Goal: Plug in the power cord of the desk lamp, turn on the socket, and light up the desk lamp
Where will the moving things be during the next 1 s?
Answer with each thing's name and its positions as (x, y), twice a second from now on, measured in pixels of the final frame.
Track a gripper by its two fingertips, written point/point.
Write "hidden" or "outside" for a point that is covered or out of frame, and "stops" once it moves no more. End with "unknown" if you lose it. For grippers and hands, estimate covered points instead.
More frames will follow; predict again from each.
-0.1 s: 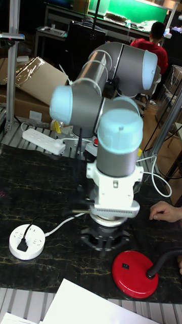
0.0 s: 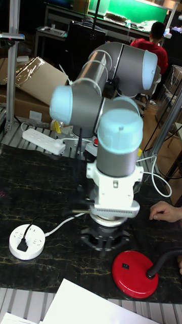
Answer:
black robot gripper: (101, 256)/(104, 256) (85, 238)/(88, 238) (72, 224)/(75, 224)

